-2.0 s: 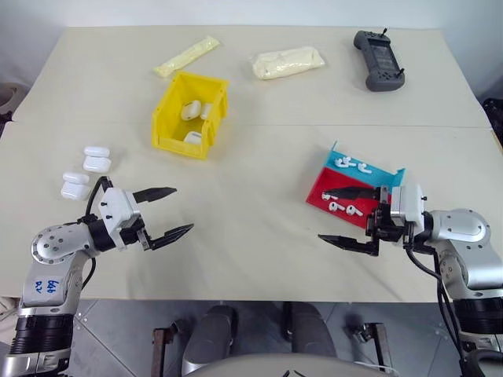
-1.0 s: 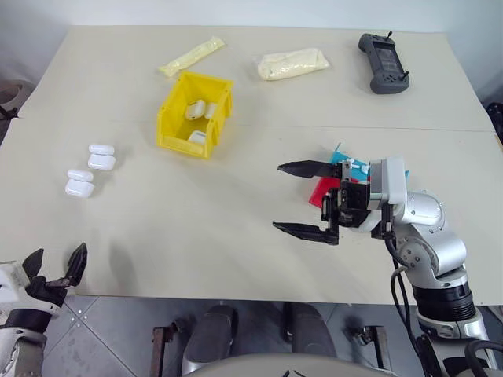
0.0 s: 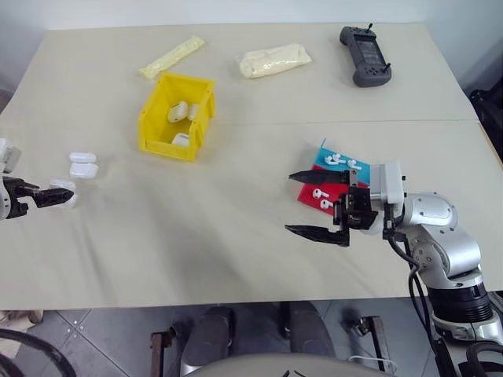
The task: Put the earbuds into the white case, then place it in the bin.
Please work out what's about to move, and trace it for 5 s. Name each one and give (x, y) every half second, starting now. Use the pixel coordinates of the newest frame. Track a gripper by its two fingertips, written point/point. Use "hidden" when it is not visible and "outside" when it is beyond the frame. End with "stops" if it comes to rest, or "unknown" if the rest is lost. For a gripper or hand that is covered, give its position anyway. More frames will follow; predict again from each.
white earbud case: (63, 193) (63, 192) (82, 189) (131, 186) (180, 184) (260, 202) (281, 206) (296, 210) (297, 208) stops
white earbud: (354, 165) (354, 165) (356, 165) (358, 166) (361, 167) (365, 169) (365, 169) hidden hidden hidden (365, 169)
left gripper: (66, 191)/(74, 193) (72, 194)/(79, 198) (89, 191)/(99, 198) (132, 184)/(148, 197) (174, 177)/(196, 197) (254, 191)/(274, 223) (275, 193)/(292, 227) (292, 196)/(307, 232) (293, 194)/(308, 231) stops
right gripper: (288, 177)/(284, 226) (288, 174)/(282, 225) (292, 173)/(284, 223) (304, 170)/(294, 221) (317, 168)/(305, 218) (358, 183)/(342, 226) (358, 189)/(342, 226) (357, 196)/(344, 226) (355, 201)/(348, 219) (354, 204)/(351, 215) (354, 206)/(351, 216)

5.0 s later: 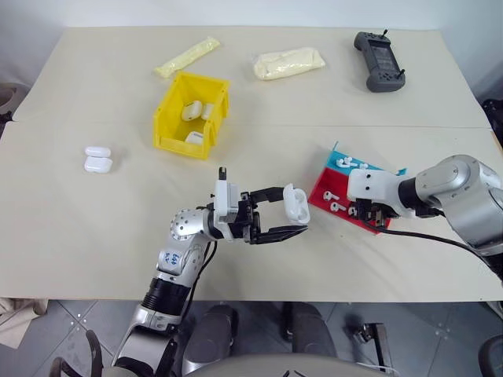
white earbud case: (296, 205) (296, 204) (296, 204) (289, 203) (296, 193) (299, 190) (300, 186) (298, 187) (295, 185) (297, 188) (289, 188)
white earbud: (354, 210) (356, 211) (359, 211) (330, 193) (309, 166) (307, 169) (311, 172) (308, 173) (302, 169) (302, 174) (295, 180)
left gripper: (292, 192)/(308, 228) (292, 191)/(307, 226) (292, 192)/(307, 228) (288, 192)/(300, 225) (292, 183)/(307, 218) (295, 180)/(310, 214) (296, 177)/(312, 210) (294, 178)/(309, 210) (291, 176)/(307, 209) (293, 180)/(308, 213) (286, 179)/(300, 211)
right gripper: (354, 206)/(351, 216) (356, 206)/(353, 217) (357, 205)/(354, 216) (328, 187)/(322, 200) (307, 159)/(301, 170) (306, 161)/(299, 174) (310, 163)/(304, 176) (307, 165)/(301, 179) (301, 161)/(295, 173) (301, 166)/(296, 180) (329, 168)/(318, 189)

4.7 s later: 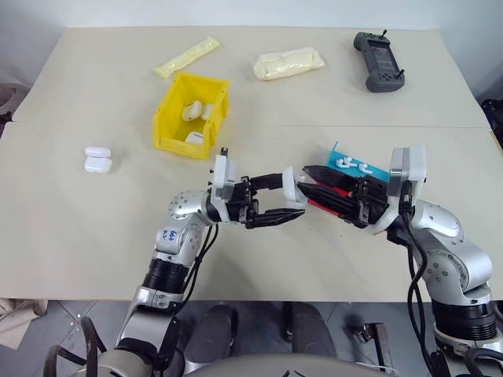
white earbud case: (294, 188) (286, 188) (278, 188) (273, 188) (274, 190) (276, 191) (277, 190) (277, 190) (276, 186) stops
white earbud: (299, 180) (291, 180) (283, 181) (278, 181) (279, 182) (280, 183) (281, 182) (281, 182) (280, 178) stops
white earbud: (364, 168) (363, 168) (363, 167) (364, 168) (364, 168) (360, 167) (360, 167) (360, 166) (364, 163) (337, 167) (311, 171)
left gripper: (291, 179)/(305, 211) (283, 179)/(297, 211) (274, 178)/(290, 211) (270, 178)/(286, 211) (271, 180)/(288, 212) (272, 182)/(290, 213) (272, 181)/(290, 212) (272, 180)/(290, 211) (272, 177)/(290, 208) stops
right gripper: (303, 168)/(296, 185) (346, 169)/(333, 192) (389, 169)/(369, 199) (401, 161)/(382, 193) (372, 150)/(364, 179) (362, 155)/(358, 177) (360, 158)/(356, 173) (358, 161)/(356, 170) (362, 158)/(359, 167) (336, 162)/(332, 172) (310, 166)/(305, 177)

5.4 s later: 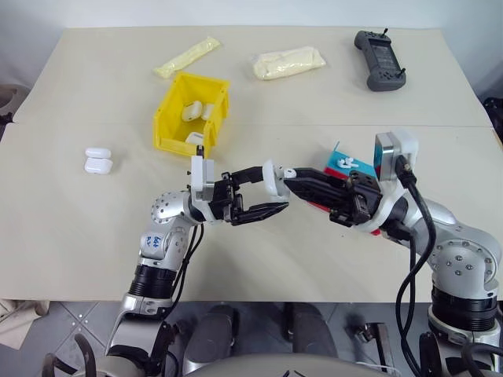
white earbud case: (275, 181) (276, 181) (273, 175) (225, 182) (239, 190) (253, 197) (244, 193) (191, 160) (169, 101) (182, 113) (195, 125)
white earbud: (279, 173) (280, 171) (279, 168) (229, 177) (235, 179) hidden hidden hidden hidden hidden hidden
white earbud: (289, 174) (283, 179) (281, 183) (231, 190) (237, 192) hidden hidden hidden hidden hidden hidden
left gripper: (271, 172)/(289, 204) (272, 172)/(290, 203) (270, 168)/(288, 198) (222, 175)/(237, 203) (237, 177)/(246, 206) (252, 182)/(259, 212) (241, 180)/(251, 208) (181, 154)/(204, 170) (156, 104)/(182, 114) (160, 138)/(183, 160) (163, 173)/(184, 206)
right gripper: (289, 169)/(284, 181) (284, 174)/(277, 186) (286, 176)/(277, 203) (344, 182)/(340, 192) (287, 188)/(287, 193) (264, 192)/(264, 196) (291, 194)/(287, 201) (341, 161)/(322, 190) (340, 160)/(316, 195) (338, 162)/(315, 197) (336, 164)/(314, 200)

